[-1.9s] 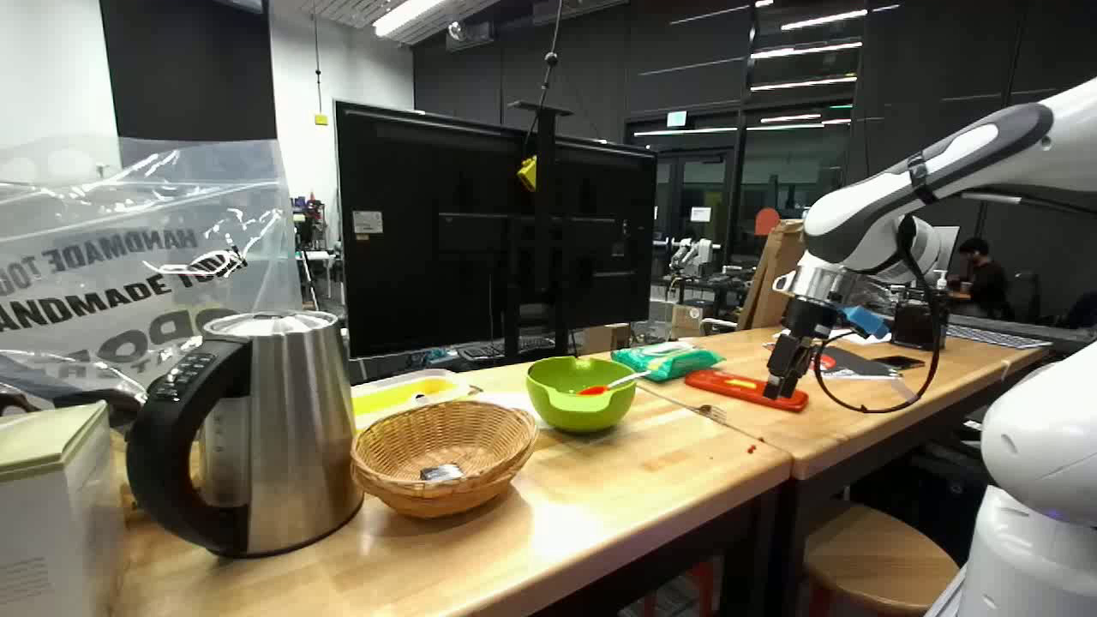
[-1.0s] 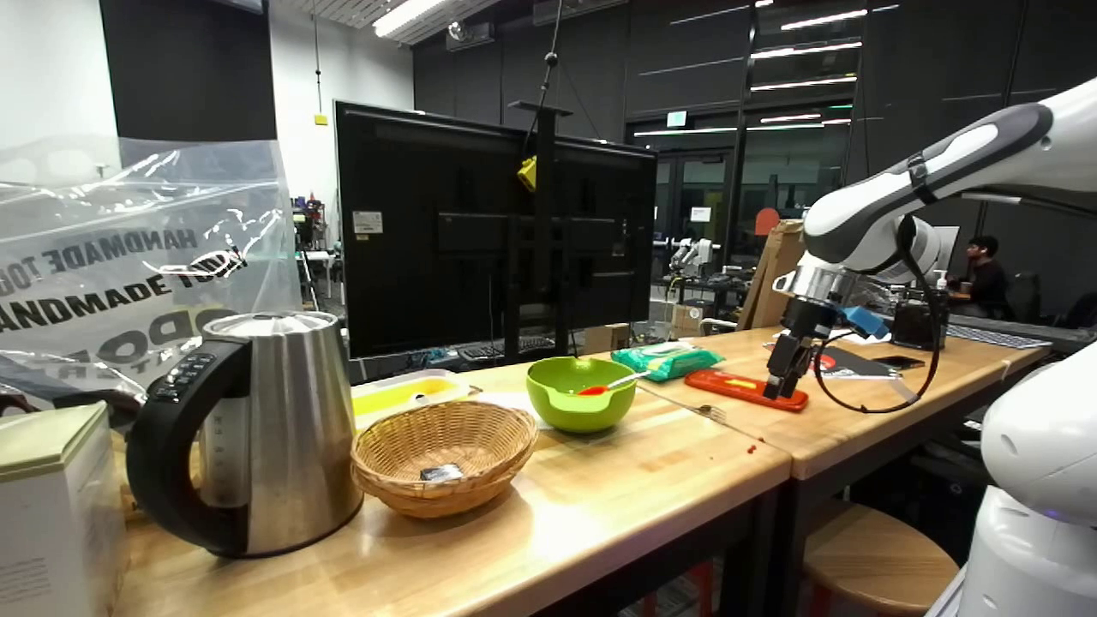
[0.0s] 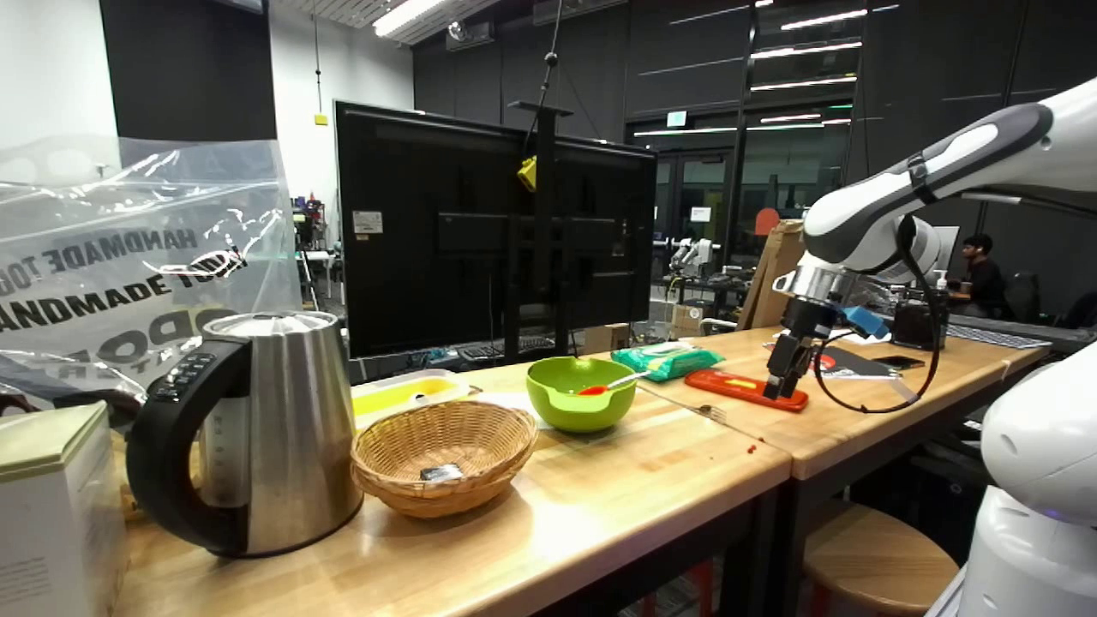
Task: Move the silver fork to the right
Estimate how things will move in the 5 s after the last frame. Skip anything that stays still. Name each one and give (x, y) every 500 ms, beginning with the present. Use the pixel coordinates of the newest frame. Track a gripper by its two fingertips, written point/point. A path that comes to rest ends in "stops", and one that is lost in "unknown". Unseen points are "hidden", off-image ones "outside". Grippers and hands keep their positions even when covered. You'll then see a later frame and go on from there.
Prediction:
gripper: (784, 396)/(770, 398) (784, 396)/(770, 398) (776, 378)/(759, 386) (753, 372)/(736, 384) (730, 386)/(714, 402) (723, 390)/(706, 409) (725, 397)/(705, 414) (719, 401)/(699, 414) (709, 408)/(702, 412) (705, 409)/(704, 409) (707, 403)/(707, 403)

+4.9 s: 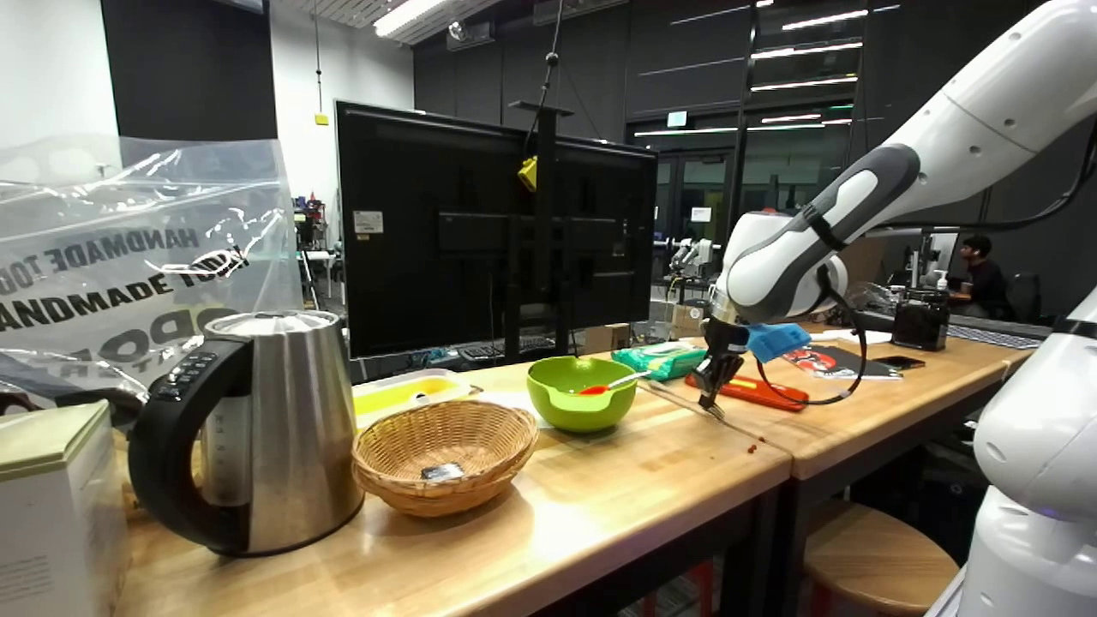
silver fork: (689, 403) (713, 388) (739, 385) (753, 376) (776, 358) (813, 355) (875, 362) (893, 352) (862, 341) (839, 342) (830, 358)
gripper: (706, 404)/(705, 405) (731, 395)/(730, 396) (755, 394)/(754, 394) (769, 388)/(768, 388) (787, 361)/(786, 361) (821, 360)/(820, 360) (901, 372)/(901, 372) (906, 355)/(906, 355) (862, 344)/(862, 343) (859, 345)/(859, 345) (848, 364)/(848, 363)

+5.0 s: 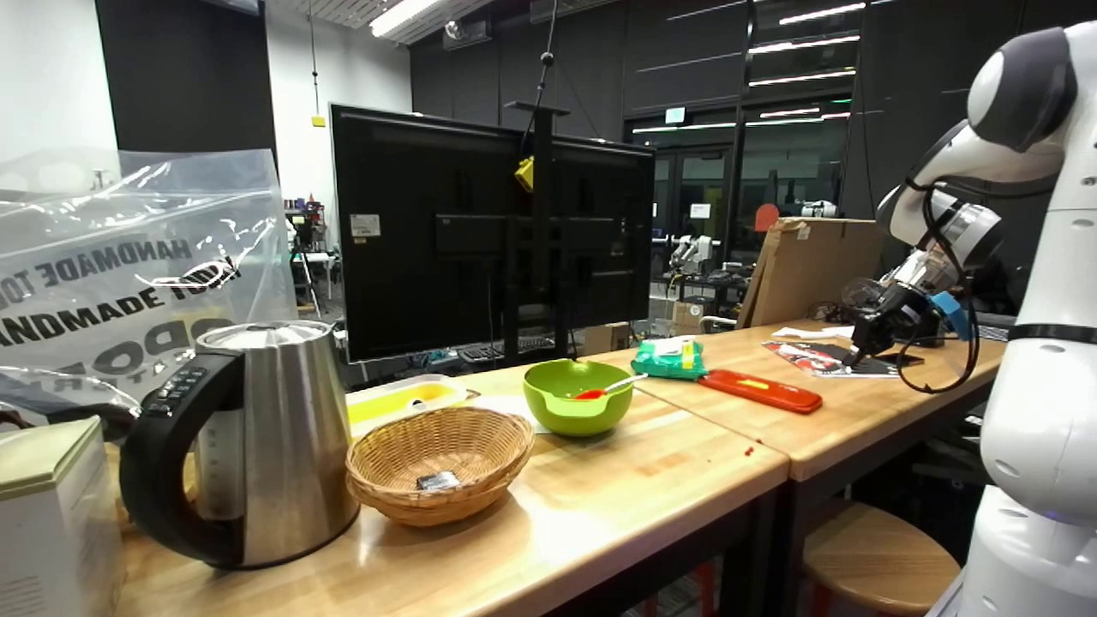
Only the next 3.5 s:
silver fork: (830, 358) (824, 369) (821, 372) (813, 382) stops
gripper: (848, 364)/(848, 363) (847, 371)/(847, 371) (845, 373)/(845, 373) (842, 378)/(838, 373) (850, 377)/(838, 365) (875, 369)/(858, 359) (875, 357)/(854, 356) (855, 353)/(834, 356)

